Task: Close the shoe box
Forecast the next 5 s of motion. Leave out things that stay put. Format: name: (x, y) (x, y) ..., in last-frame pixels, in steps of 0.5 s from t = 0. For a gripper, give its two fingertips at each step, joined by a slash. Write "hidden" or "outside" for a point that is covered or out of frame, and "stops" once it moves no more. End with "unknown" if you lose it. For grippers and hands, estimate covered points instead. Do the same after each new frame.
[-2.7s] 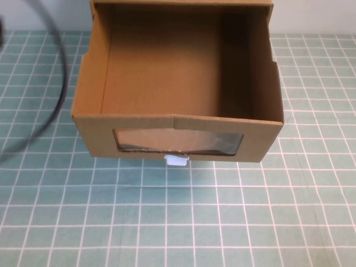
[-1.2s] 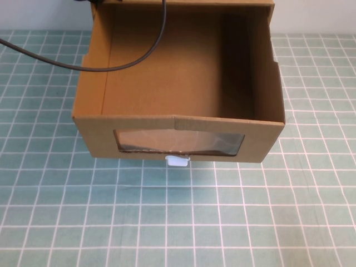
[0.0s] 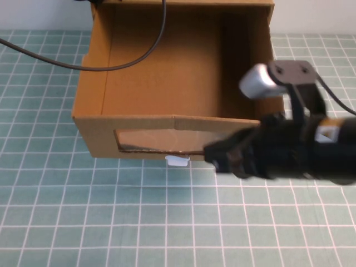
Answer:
brown cardboard shoe box drawer: (178, 84) (180, 68) (181, 57) (181, 46) (181, 43) (181, 40) stops
left gripper: (120, 1)/(98, 3) (121, 1)/(99, 3) (123, 3)/(100, 6) (124, 5)/(101, 9) outside outside outside outside (3, 220)/(7, 226) stops
right gripper: (205, 149)/(206, 159) (180, 88)/(181, 99) (181, 55)/(182, 65) (182, 22)/(182, 32) outside outside outside outside outside (352, 258)/(355, 251) outside

